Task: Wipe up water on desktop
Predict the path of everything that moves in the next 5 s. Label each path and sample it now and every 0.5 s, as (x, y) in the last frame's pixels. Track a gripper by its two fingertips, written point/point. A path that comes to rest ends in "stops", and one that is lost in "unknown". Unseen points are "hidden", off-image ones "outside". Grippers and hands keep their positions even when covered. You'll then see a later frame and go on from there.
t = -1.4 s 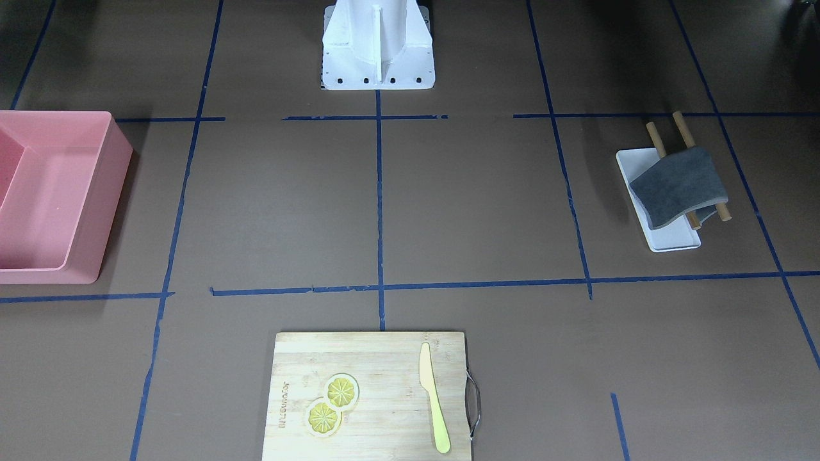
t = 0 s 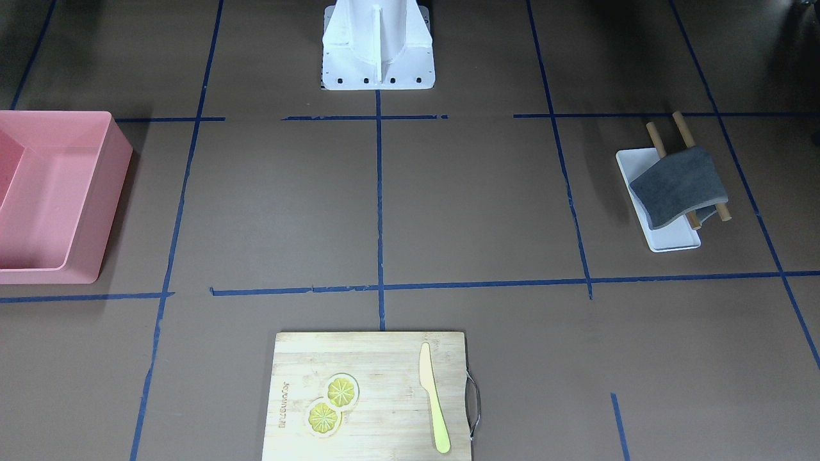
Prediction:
gray cloth: (678, 187) (678, 187) (678, 187) (678, 187) (678, 187) (678, 187) (678, 187) (678, 184) (679, 178) (681, 172) (688, 163)
right gripper: outside outside outside (708, 168)/(745, 170) (701, 169)/(731, 172) (703, 170)/(725, 172) (704, 170)/(719, 173) (706, 167)/(716, 169) (707, 160)/(715, 162) (711, 152)/(717, 155) (718, 141)/(724, 145)

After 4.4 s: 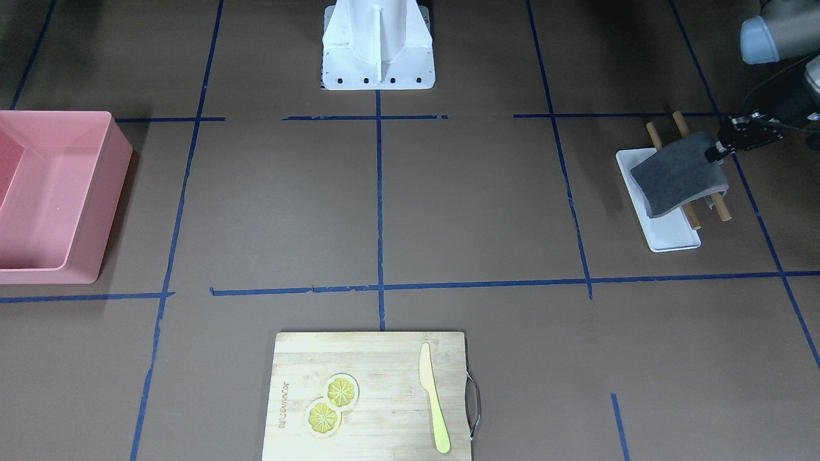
gray cloth: (679, 174) (686, 166) (692, 158) (651, 161) (609, 165) (568, 169) (503, 184) (436, 199) (385, 202) (358, 187) (330, 171)
left gripper: outside outside outside outside outside (46, 193)/(118, 161) (128, 185)/(195, 155) (216, 177)/(277, 148) (273, 171)/(328, 143) (282, 168)/(332, 141) (291, 166)/(335, 139)
right gripper: (709, 155)/(715, 158) (716, 144)/(722, 148) (721, 133)/(728, 138) (677, 137)/(683, 142) (633, 140)/(639, 146) (588, 143)/(595, 150) (516, 153)/(522, 161) (441, 163)/(448, 172) (383, 163)/(391, 173) (351, 149)/(358, 158) (318, 135)/(326, 143)

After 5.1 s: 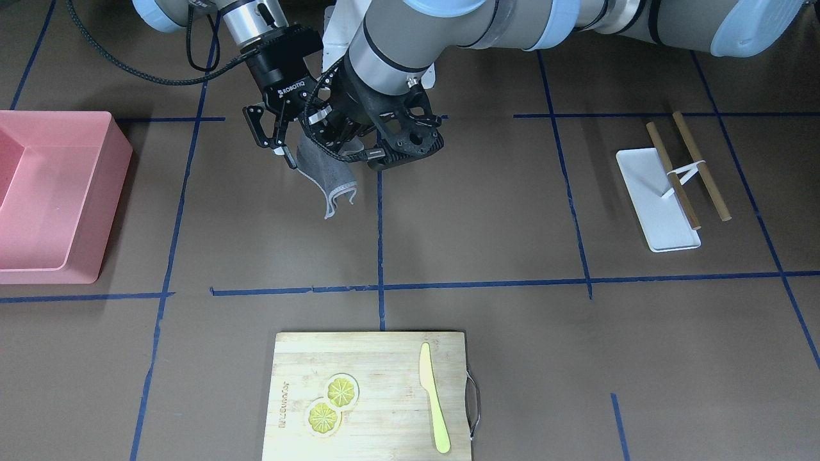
gray cloth: (327, 169) (326, 169) (328, 171) (332, 173) (335, 175) (336, 175) (332, 174) (323, 173) (313, 172) (288, 172) (252, 173)
left gripper: (292, 165)/(336, 138) (296, 165)/(336, 138) (301, 162)/(333, 140) (308, 157)/(330, 143) (314, 153)/(326, 145) (316, 152)/(325, 146) (315, 149)/(323, 145) (313, 144)/(321, 141) (310, 139)/(319, 137) (289, 141)/(298, 139) (253, 148)/(262, 146)
right gripper: (314, 133)/(322, 141) (313, 133)/(320, 141) (314, 134)/(322, 142) (316, 135)/(324, 143) (317, 136)/(326, 144) (317, 135)/(327, 146) (320, 137)/(332, 151) (331, 145)/(342, 163) (341, 153)/(352, 174) (406, 147)/(418, 166) (515, 131)/(529, 142)

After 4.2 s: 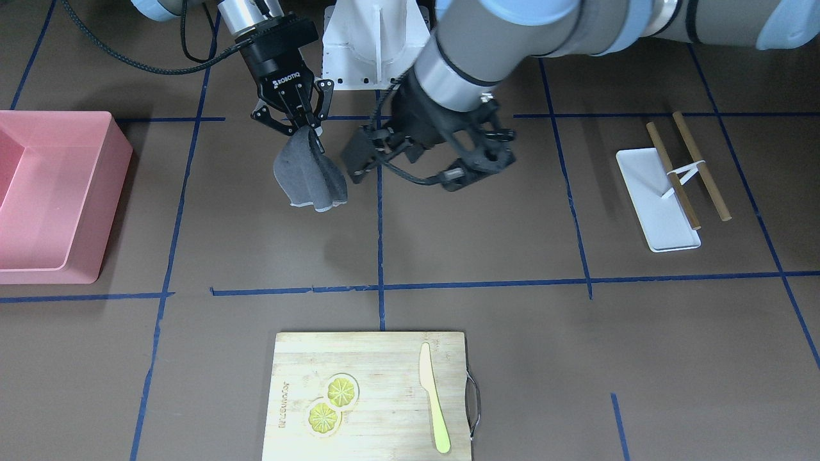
gray cloth: (309, 172) (272, 173) (236, 173) (205, 180) (199, 213) (226, 207) (264, 190) (301, 173) (299, 182) (284, 196) (238, 225)
left gripper: (309, 137)/(318, 136) (273, 144)/(282, 142) (237, 151)/(246, 148) (205, 162)/(214, 160) (191, 193)/(200, 191) (224, 186)/(232, 184) (269, 167)/(278, 165) (314, 149)/(323, 147) (311, 160)/(320, 157) (294, 179)/(304, 176) (245, 219)/(256, 216)
right gripper: (346, 156)/(356, 179) (454, 140)/(467, 156) (563, 123)/(578, 132) (659, 109)/(677, 111) (705, 104)/(723, 104) (715, 102)/(733, 102) stops

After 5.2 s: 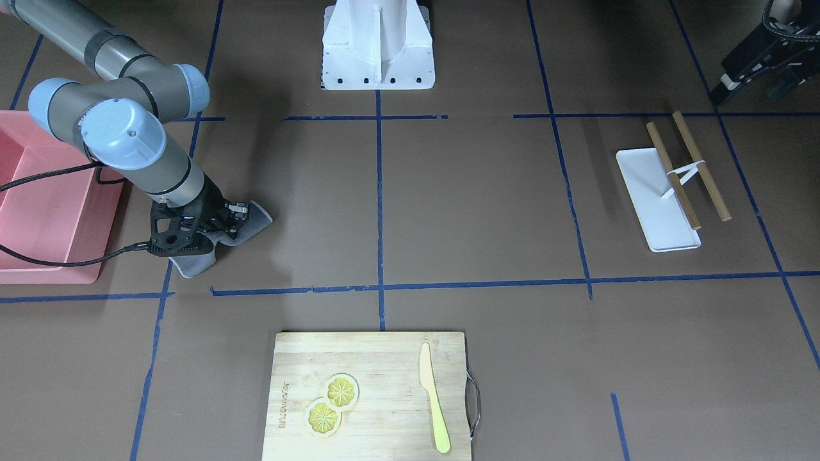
gray cloth: (219, 237) (250, 216) (281, 195) (294, 180) (286, 172) (201, 160) (94, 148) (18, 145) (37, 172) (56, 200) (56, 200)
left gripper: (225, 236)/(236, 232) (258, 204)/(269, 200) (291, 173)/(302, 169) (302, 153)/(312, 148) (288, 145)/(296, 139) outside outside outside outside outside outside
right gripper: (712, 97)/(730, 99) (713, 99)/(731, 100) (714, 101)/(732, 102) (723, 103)/(741, 103) (739, 104)/(757, 104) outside outside outside outside outside outside

